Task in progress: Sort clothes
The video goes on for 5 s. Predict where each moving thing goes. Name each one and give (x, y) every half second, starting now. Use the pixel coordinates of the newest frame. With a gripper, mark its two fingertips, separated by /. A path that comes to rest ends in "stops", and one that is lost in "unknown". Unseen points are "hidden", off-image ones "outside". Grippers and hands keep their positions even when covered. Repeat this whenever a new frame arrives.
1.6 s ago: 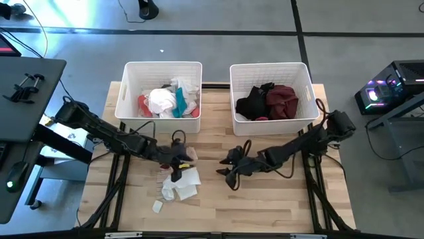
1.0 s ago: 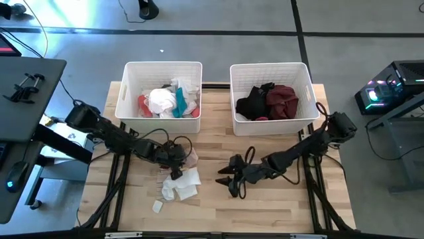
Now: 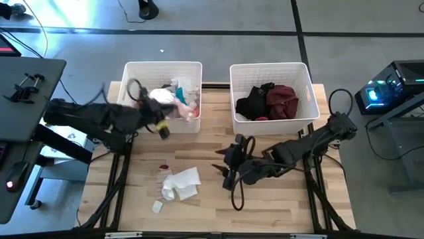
pink sock: (185, 110) (173, 103) (167, 99) (171, 100) (173, 101) stops
beige striped sock: (162, 188) (162, 188) (162, 188) (162, 188) (162, 188) (162, 187) (161, 170) (161, 142) (160, 113) (160, 102) (159, 102)
robot's left gripper: (178, 106)/(178, 106) (158, 87)/(158, 87) (154, 82)/(154, 83) (166, 96)/(170, 103) (167, 169)/(166, 176) (165, 171)/(166, 176) (166, 164)/(166, 165) (161, 94)/(161, 94) (145, 68)/(149, 72) (157, 93)/(161, 99) (171, 143)/(171, 147)
robot's right gripper: (212, 164)/(216, 153) (214, 149)/(218, 138) (214, 146)/(218, 136) (219, 158)/(223, 147) (225, 161)/(230, 151) (226, 160)/(230, 150) (225, 159)/(230, 149) (224, 150)/(229, 140) (222, 151)/(227, 142) (222, 155)/(227, 145) (220, 162)/(224, 152)

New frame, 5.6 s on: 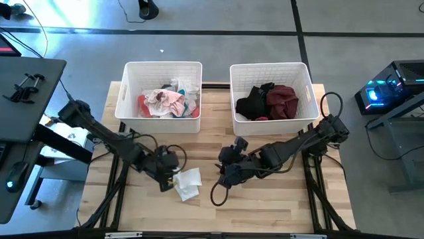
long white sock: (182, 175) (183, 176) (178, 149) (172, 115) (166, 81) (168, 84) (166, 87) stops
short white sock: (187, 189) (187, 189) (188, 189) (188, 189) (188, 189) (188, 189) (188, 189) (188, 189) (188, 189) (186, 164) (184, 134)
robot's left gripper: (175, 170)/(176, 173) (173, 169)/(175, 177) (177, 169)/(177, 169) (173, 116)/(173, 116) (162, 75)/(162, 75) (158, 69)/(161, 72) (167, 88)/(170, 93) (176, 156)/(175, 161) (190, 186)/(188, 191) (191, 184)/(186, 192) (185, 170)/(185, 171)
robot's right gripper: (217, 164)/(221, 155) (216, 165)/(220, 156) (215, 165)/(220, 156) (214, 164)/(218, 154) (207, 162)/(212, 152) (206, 166)/(210, 157) (211, 173)/(215, 163) (222, 161)/(227, 152) stops

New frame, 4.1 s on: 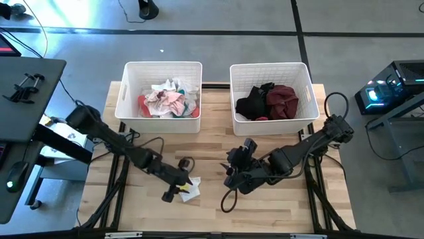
short white sock: (188, 189) (186, 158) (183, 128) (181, 98) (184, 102) (191, 107) stops
robot's left gripper: (192, 186)/(189, 193) (190, 183)/(186, 190) (185, 160)/(185, 161) (177, 93)/(177, 94) (172, 91)/(175, 95) (169, 77)/(171, 84) (164, 97)/(164, 103) (155, 95)/(155, 101) (158, 80)/(157, 84) (158, 75)/(157, 78) (157, 75)/(156, 78)
robot's right gripper: (222, 163)/(227, 154) (222, 163)/(228, 155) (224, 160)/(229, 152) (223, 157)/(229, 149) (222, 153)/(229, 145) (243, 151)/(250, 146) (247, 126)/(255, 124) (245, 147)/(249, 140) (274, 164)/(274, 163) (281, 170)/(281, 170) (286, 160)/(286, 160)

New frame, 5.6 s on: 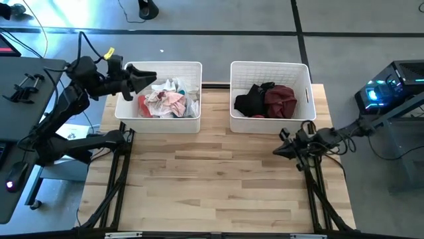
robot's left gripper: (157, 74)/(157, 77) (157, 77)/(158, 82) (177, 87)/(177, 93) (194, 86)/(195, 90) (181, 90)/(181, 97) (160, 98)/(160, 104) (150, 106)/(149, 112) (159, 114)/(159, 120) (148, 133)/(145, 141) (162, 147)/(158, 152) (165, 148)/(162, 155)
robot's right gripper: (273, 153)/(273, 153) (267, 142)/(267, 142) stops

